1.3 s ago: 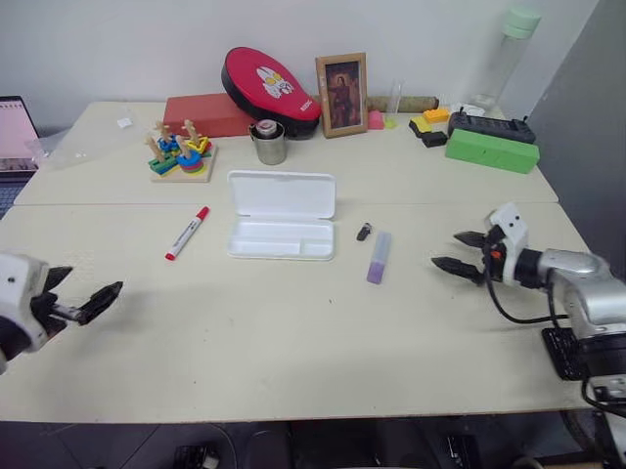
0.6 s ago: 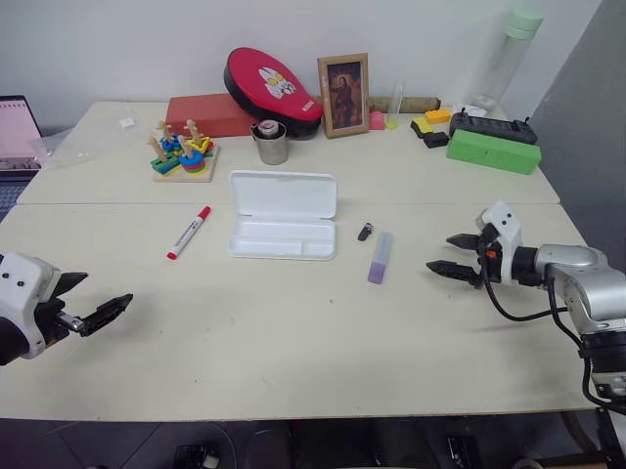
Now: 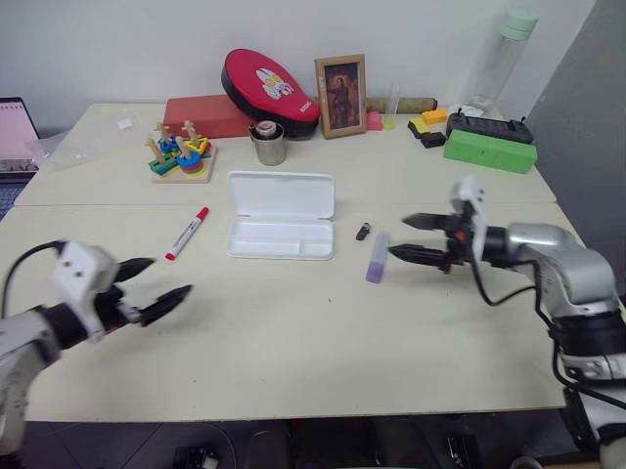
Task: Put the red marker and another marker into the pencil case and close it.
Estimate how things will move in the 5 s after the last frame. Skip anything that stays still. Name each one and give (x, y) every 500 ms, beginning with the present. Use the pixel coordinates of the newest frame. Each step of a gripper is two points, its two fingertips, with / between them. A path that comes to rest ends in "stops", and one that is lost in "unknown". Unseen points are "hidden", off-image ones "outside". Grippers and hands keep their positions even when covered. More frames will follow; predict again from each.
white plastic pencil case: (283, 216) (285, 215) (288, 215) (288, 219) (284, 228) (284, 229) (284, 229) (286, 229) (284, 240) (277, 255) (272, 268)
left gripper: (155, 260)/(193, 285) (186, 248)/(222, 273) (216, 235)/(252, 261) (236, 231)/(271, 256) (224, 252)/(259, 279) (230, 249)/(263, 278) (236, 242)/(270, 272) (239, 241)/(273, 272) (206, 250)/(242, 273) (167, 255)/(206, 271) (139, 253)/(180, 263)
right gripper: (401, 220)/(387, 249) (367, 232)/(358, 253) (334, 244)/(329, 257) (307, 257)/(305, 263) (301, 291)/(300, 295) (304, 279)/(301, 299) (308, 263)/(304, 285) (307, 270)/(305, 278) (305, 251)/(301, 271) (299, 230)/(293, 265) (299, 195)/(287, 241)

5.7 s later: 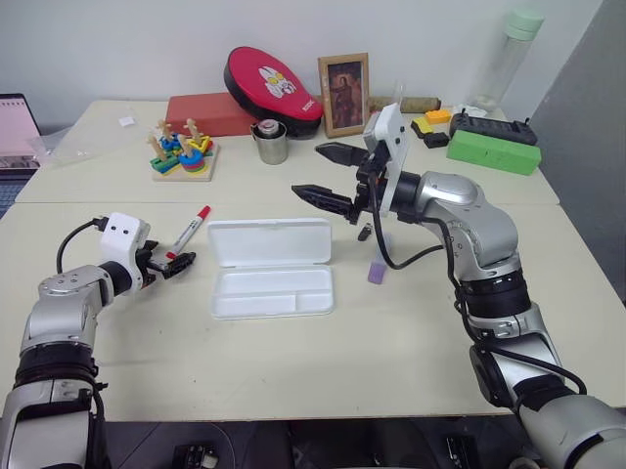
red and white marker: (188, 233) (193, 233) (212, 254) (234, 279) (255, 304) (262, 270) (271, 285) (271, 286) hidden hidden (271, 286)
left gripper: (158, 242)/(195, 255) (181, 247)/(194, 251) (196, 262)/(204, 268) (213, 280)/(218, 290) (230, 299)/(232, 312) (238, 269)/(241, 279) (248, 260)/(249, 286) (297, 228)/(312, 273) (329, 229)/(349, 270) (334, 225)/(357, 264) (291, 227)/(320, 264)
right gripper: (314, 148)/(291, 188) (313, 149)/(290, 189) (320, 171)/(302, 216) (330, 198)/(319, 246) (340, 224)/(336, 276) (336, 228)/(333, 279) (337, 227)/(332, 278) (402, 223)/(371, 241) (403, 256)/(360, 265) (384, 264)/(369, 265) (357, 219)/(344, 227)

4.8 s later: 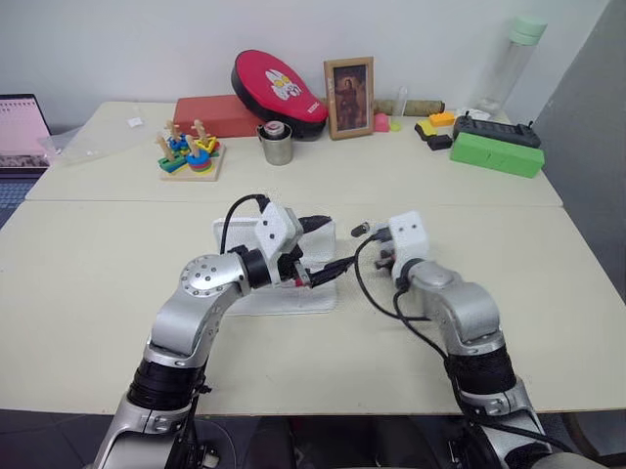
purple highlighter marker: hidden (289, 161) (245, 289) (243, 301) stops
small black USB drive: (359, 230) (355, 230) (355, 230) (355, 230) (355, 230) (355, 230) (355, 230) (355, 229) (350, 237) (336, 261) (322, 285)
left gripper: (331, 218)/(356, 258) (233, 241)/(267, 273) (182, 303)/(223, 326) (183, 299)/(225, 323) (186, 283)/(228, 308) (247, 231)/(286, 258) (281, 207)/(317, 236) (284, 207)/(319, 236) (278, 216)/(312, 246) (263, 239)/(296, 272) (248, 263)/(280, 298)
right gripper: (390, 254)/(379, 257) (306, 166)/(291, 182) (250, 279)/(246, 300) (248, 291)/(243, 311) (244, 264)/(239, 310) (338, 208)/(315, 238) (373, 204)/(344, 223) (360, 221)/(344, 233) (351, 232)/(343, 241) (337, 253)/(331, 267) (323, 274)/(319, 293)

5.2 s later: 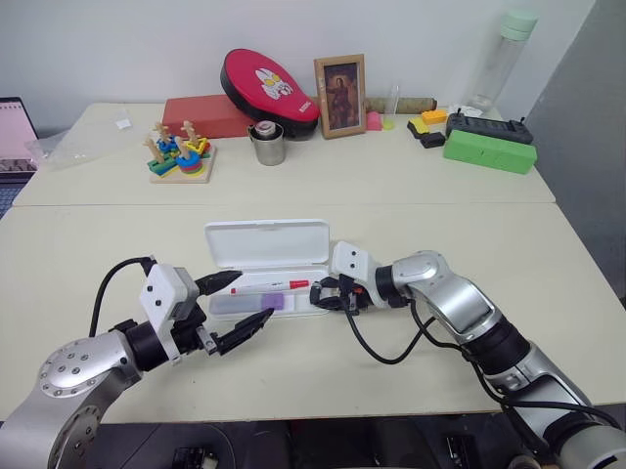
left gripper: (243, 273)/(274, 309) (242, 269)/(274, 304) (243, 266)/(274, 301) (244, 266)/(275, 301) (246, 267)/(277, 302) (247, 266)/(278, 301) (249, 261)/(281, 297) stops
right gripper: (318, 282)/(314, 304) (322, 264)/(316, 294) (327, 240)/(319, 281) (330, 245)/(320, 287) (332, 250)/(320, 292) (332, 253)/(320, 294) (331, 254)/(318, 294) (334, 253)/(322, 292) (332, 251)/(321, 291) (329, 256)/(317, 297) (328, 255)/(317, 297)

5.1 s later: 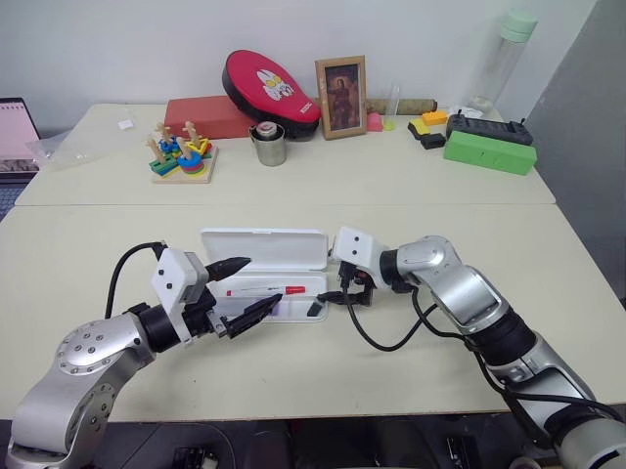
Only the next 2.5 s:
white plastic pencil case: (265, 275) (265, 275) (265, 275) (264, 283) (262, 296) (262, 297)
left gripper: (251, 259)/(283, 294) (223, 255)/(257, 287) (189, 245)/(228, 273) (191, 250)/(231, 280) (191, 257)/(230, 289) (193, 260)/(231, 292)
right gripper: (328, 255)/(317, 297) (325, 229)/(315, 257) (304, 191)/(299, 195) (291, 243)/(288, 248) (285, 292)/(283, 297) (284, 300)/(283, 305)

